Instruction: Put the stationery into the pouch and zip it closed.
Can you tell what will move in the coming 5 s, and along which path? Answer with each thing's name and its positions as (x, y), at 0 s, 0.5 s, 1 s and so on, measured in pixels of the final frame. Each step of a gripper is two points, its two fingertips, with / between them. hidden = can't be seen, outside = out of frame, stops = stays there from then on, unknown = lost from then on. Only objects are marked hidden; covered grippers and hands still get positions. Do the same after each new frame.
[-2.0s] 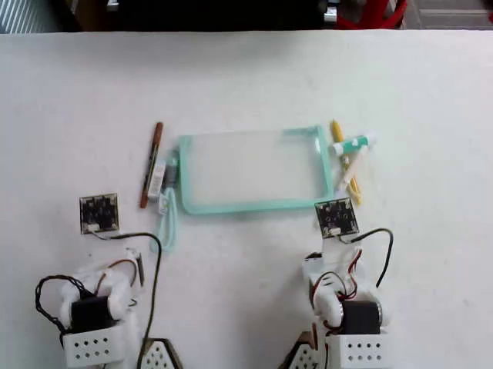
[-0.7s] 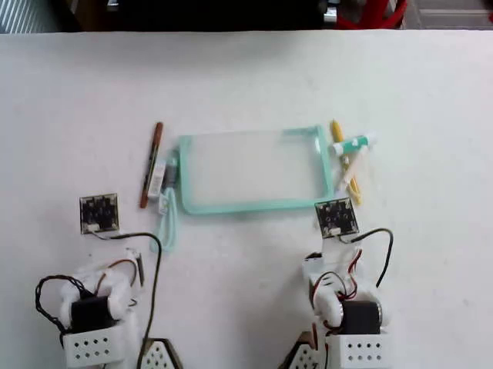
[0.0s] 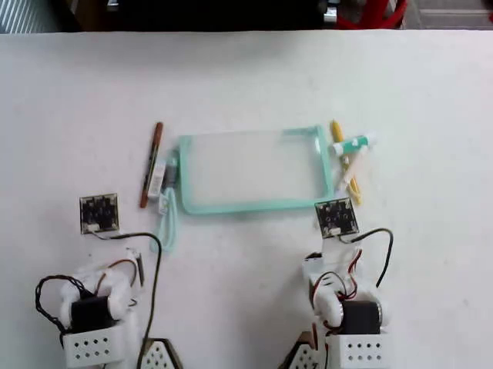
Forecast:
left gripper: (105, 265)/(112, 264) (105, 265)/(112, 264) (105, 265)/(112, 264) (105, 265)/(112, 264) (105, 265)/(112, 264) (105, 265)/(112, 264) (105, 265)/(112, 264) (105, 265)/(112, 264) (104, 263)/(112, 261) (100, 241)/(107, 240) (87, 192)/(95, 190)
right gripper: (327, 263)/(334, 261) (327, 263)/(334, 261) (327, 263)/(334, 261) (327, 263)/(334, 261) (321, 263)/(329, 261) (320, 263)/(328, 261) (313, 261)/(320, 258) (313, 262)/(320, 260) (313, 263)/(320, 261) (313, 263)/(320, 261) (313, 258)/(324, 255)

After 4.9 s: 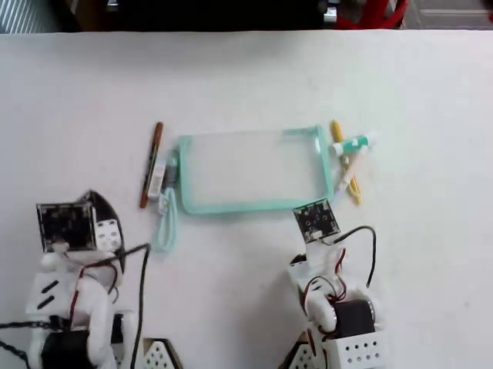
left gripper: (85, 192)/(92, 190) (93, 193)/(109, 190) (101, 194)/(127, 189) (110, 195)/(140, 190) (119, 196)/(149, 194) (139, 201)/(168, 202) (150, 217)/(180, 219) (152, 227)/(185, 231) (155, 222)/(178, 226) (158, 218)/(171, 220) (158, 208)/(168, 210)
right gripper: (313, 263)/(320, 261) (315, 237)/(339, 233) (317, 212)/(357, 204) (311, 200)/(360, 190) (294, 210)/(340, 195) (280, 221)/(319, 199) (277, 225)/(320, 196) stops

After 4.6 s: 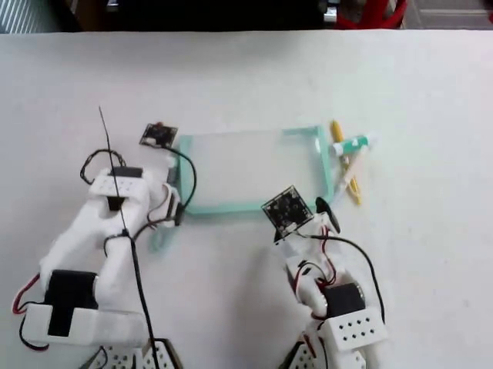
clear pouch with teal trim: (255, 170) (255, 172) (256, 175) (257, 174) (256, 169) (247, 168) (241, 170) (215, 174) (193, 173) (233, 161) (204, 162)
left gripper: (159, 217)/(169, 219) (158, 206)/(167, 208) (157, 194)/(165, 197) (152, 169)/(160, 172) (148, 143)/(157, 147) (147, 127)/(157, 130) (153, 126)/(163, 130) (154, 117)/(166, 122) (170, 89)/(182, 93) (204, 86)/(216, 91) (203, 84)/(216, 89)

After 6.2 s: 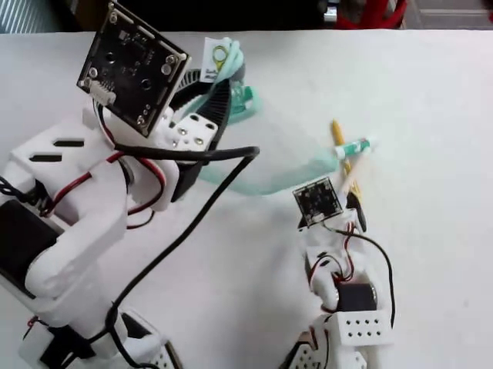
clear pouch with teal trim: (250, 141) (247, 146) (244, 151) (223, 150) (175, 140) (165, 140) (210, 154) (236, 163) (234, 164) (231, 164) (228, 164)
left gripper: (218, 73)/(230, 78) (222, 78)/(233, 83) (225, 83)/(235, 88) (210, 80)/(221, 85) (168, 66)/(180, 71) (164, 71)/(175, 76) (214, 105)/(224, 111) (239, 133)/(248, 139) (225, 151)/(233, 157) (211, 170)/(219, 176) (197, 178)/(205, 184)
right gripper: (303, 215)/(350, 192) (303, 215)/(350, 192) (303, 215)/(350, 192) (303, 215)/(350, 192) (303, 215)/(350, 192) (304, 214)/(351, 191) (305, 211)/(354, 188) (304, 210)/(357, 182) (297, 209)/(358, 171) (291, 208)/(360, 159) (282, 196)/(355, 141)

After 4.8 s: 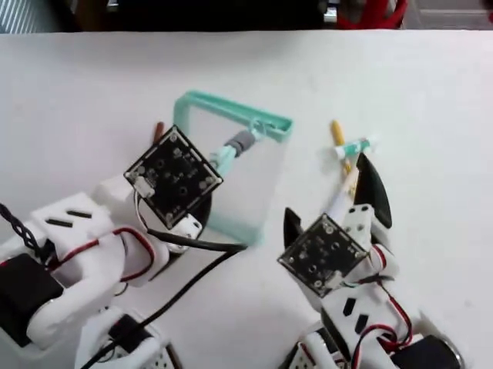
clear pouch with teal trim: (230, 165) (225, 163) (220, 162) (217, 161) (195, 166) (176, 169) (169, 168) (168, 180) (178, 210) (189, 240) (204, 229)
left gripper: (203, 181)/(210, 187) (189, 174)/(197, 180) (175, 167)/(183, 173) (174, 166)/(181, 172) (122, 167)/(132, 174) (91, 179)/(102, 187) (97, 200)/(108, 207) (100, 218)/(111, 225) (98, 230)/(110, 237) (96, 241)/(109, 249) (86, 210)/(98, 216)
right gripper: (287, 208)/(361, 152) (274, 178)/(344, 123) (262, 148)/(328, 94) (253, 147)/(317, 90) (250, 170)/(313, 113) (244, 186)/(305, 128) (233, 189)/(292, 130) (221, 206)/(271, 147) (208, 244)/(239, 186) (195, 281)/(206, 224) (207, 263)/(220, 218)

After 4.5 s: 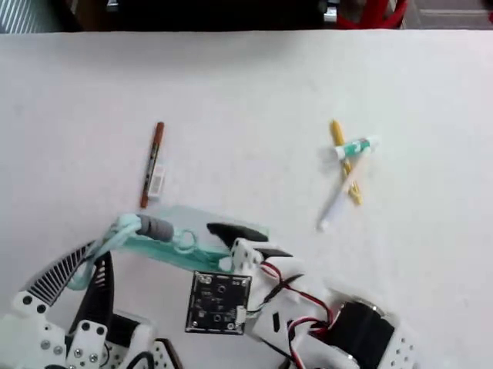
clear pouch with teal trim: (189, 240) (204, 229) (220, 217) (235, 206) (228, 208) (225, 202) (230, 183) (235, 165) (237, 160) (237, 164) (237, 168)
left gripper: (96, 241)/(109, 249) (86, 210)/(98, 216) (76, 179)/(87, 182) (66, 148)/(76, 148) (70, 144)/(79, 143) (81, 141)/(95, 139) (101, 139)/(132, 138) (122, 137)/(170, 138) (128, 134)/(181, 130) (126, 130)/(175, 117) (123, 126)/(169, 106)
right gripper: (195, 281)/(206, 224) (207, 263)/(220, 218) (220, 244)/(233, 211) (233, 226)/(246, 204) (227, 227)/(240, 204) (225, 218)/(240, 197) (229, 193)/(248, 178) (232, 168)/(256, 158) (233, 161)/(260, 154) (233, 166)/(261, 159) (233, 171)/(262, 164)

